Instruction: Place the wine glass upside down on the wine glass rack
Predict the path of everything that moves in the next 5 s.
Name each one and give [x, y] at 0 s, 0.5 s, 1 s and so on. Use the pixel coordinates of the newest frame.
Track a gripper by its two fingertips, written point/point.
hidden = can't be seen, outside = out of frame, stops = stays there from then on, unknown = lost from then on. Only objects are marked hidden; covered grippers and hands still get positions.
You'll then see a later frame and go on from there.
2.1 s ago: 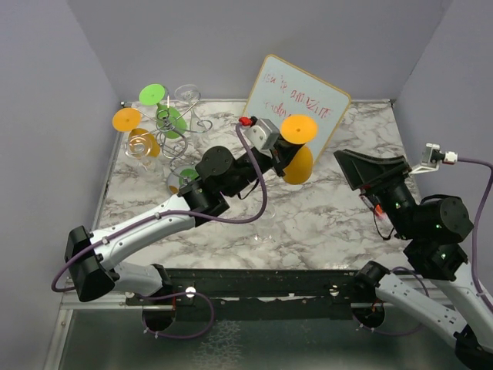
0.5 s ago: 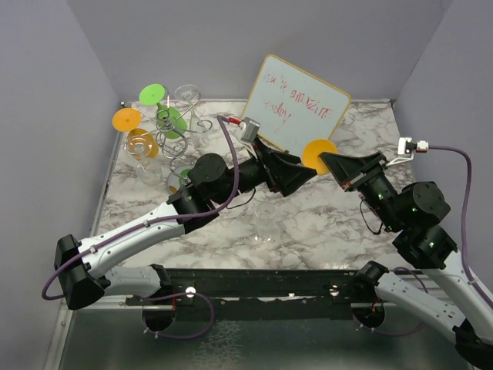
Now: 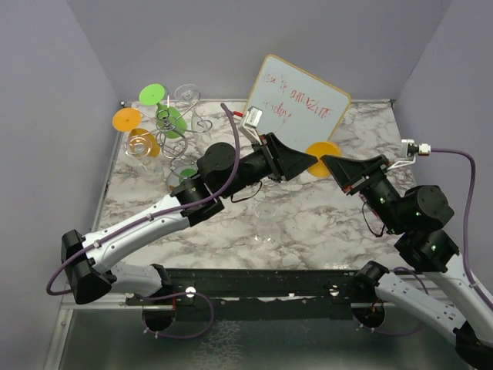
orange wine glass: [321, 160] [320, 162] [313, 150] [283, 121] [252, 107] [232, 116] [226, 122] [217, 125] [211, 129] [206, 133] [202, 137]
robot's left gripper: [311, 158]/[316, 158] [315, 159]/[315, 159] [311, 146]/[311, 146] [285, 111]/[285, 111] [251, 94]/[251, 94] [223, 97]/[223, 97] [221, 102]/[221, 102] [217, 108]/[217, 108] [206, 111]/[206, 111] [197, 115]/[197, 115] [194, 117]/[194, 117]
robot's right gripper: [324, 154]/[324, 154] [322, 157]/[322, 157] [326, 158]/[331, 156] [338, 155]/[344, 155] stops

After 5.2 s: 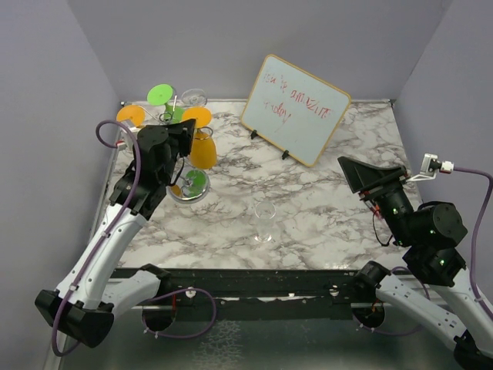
orange wine glass: [200, 139] [200, 143] [204, 144] [208, 144] [207, 139] [201, 146] [207, 146] stops
robot's left gripper: [193, 120]/[193, 120] [194, 124]/[194, 124] [200, 126]/[200, 126] [204, 125]/[204, 125] [206, 118]/[207, 116] [199, 122]/[201, 118] [193, 126]/[198, 115] [188, 129]/[195, 116] [175, 132]/[187, 117] [182, 137]/[206, 131] [215, 152]/[234, 158]
robot's right gripper: [340, 156]/[345, 157] [340, 156]/[345, 157] [340, 156]/[345, 157] [338, 156]/[343, 157] [337, 156]/[342, 158] [337, 156]/[342, 158] [337, 156]/[342, 158] [335, 156]/[340, 157] [323, 155]/[330, 157] [282, 179]/[297, 176] [273, 203]/[286, 198]

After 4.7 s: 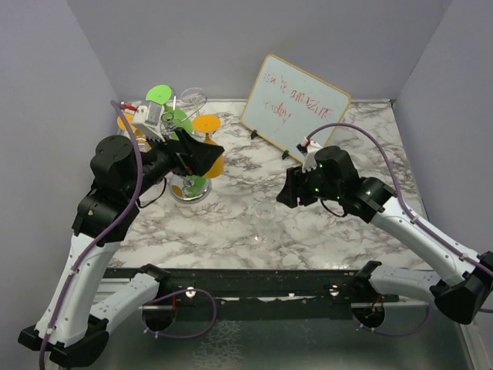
clear wine glass: [264, 221] [264, 221] [266, 220] [271, 215] [288, 194] [306, 167] [314, 152] [311, 150] [310, 150] [306, 151] [297, 154]
robot's left gripper: [200, 144]/[223, 147] [219, 155]/[238, 161] [222, 158]/[240, 163] [229, 167]/[247, 172] [249, 175]/[268, 172] [267, 162]/[279, 145] [284, 152]/[295, 134] [290, 137]/[294, 129] [292, 131]/[293, 128] [292, 122]/[292, 122] [295, 127]/[295, 127]
robot's right gripper: [278, 198]/[291, 193] [269, 211]/[281, 206] [270, 209]/[278, 205] [284, 203]/[285, 202] [310, 185]/[312, 185] [338, 167]/[340, 167] [342, 162]/[344, 162] [338, 162]/[338, 162] [335, 163]/[336, 163] [329, 170]/[333, 172] [347, 177]/[355, 178]

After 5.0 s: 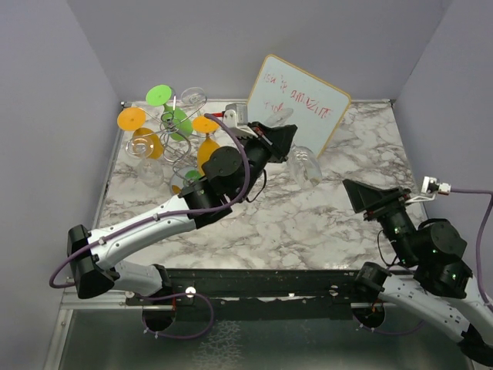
clear wine glass: [297, 153] [294, 172] [291, 191] [290, 195] [289, 196] [291, 185] [259, 187] [215, 176] [198, 173] [188, 172] [182, 173]
robot's left gripper: [294, 125]/[294, 125] [301, 149]/[301, 149] [304, 166]/[304, 166] [304, 174]/[304, 174] [291, 164]/[301, 178] [243, 131]/[269, 151] [190, 109]/[225, 116] [155, 109]/[193, 109] [151, 108]/[189, 107] [150, 111]/[188, 109] [149, 112]/[186, 110]
robot's right gripper: [345, 178]/[354, 180] [305, 175]/[318, 165] [286, 185]/[289, 178] [284, 183]/[285, 182] [288, 182]/[288, 181] [291, 170]/[292, 169] [250, 170]/[251, 169] [207, 166]/[207, 166] [192, 161]/[193, 160] [182, 159]/[182, 158] [171, 167]/[171, 167]

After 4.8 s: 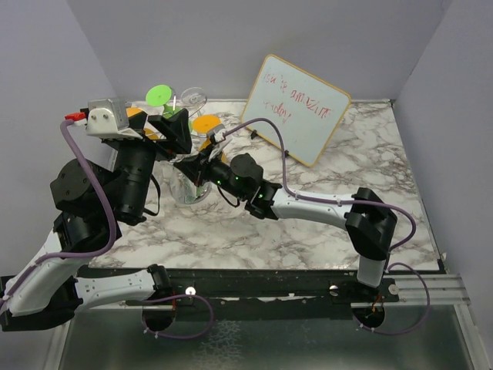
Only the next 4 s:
robot's left gripper: [149, 111]/[187, 109] [146, 112]/[182, 109] [143, 113]/[179, 110] [144, 114]/[181, 111] [145, 117]/[181, 114] [139, 129]/[174, 126] [126, 149]/[160, 149] [113, 158]/[148, 163] [104, 161]/[141, 166]
robot's right gripper: [175, 163]/[176, 162] [168, 170]/[169, 170] [171, 175]/[171, 174] [176, 170]/[176, 170] [177, 170]/[182, 165] [191, 179]/[202, 168] [245, 181]/[267, 168] [316, 156]/[348, 152] [332, 152]/[368, 148]

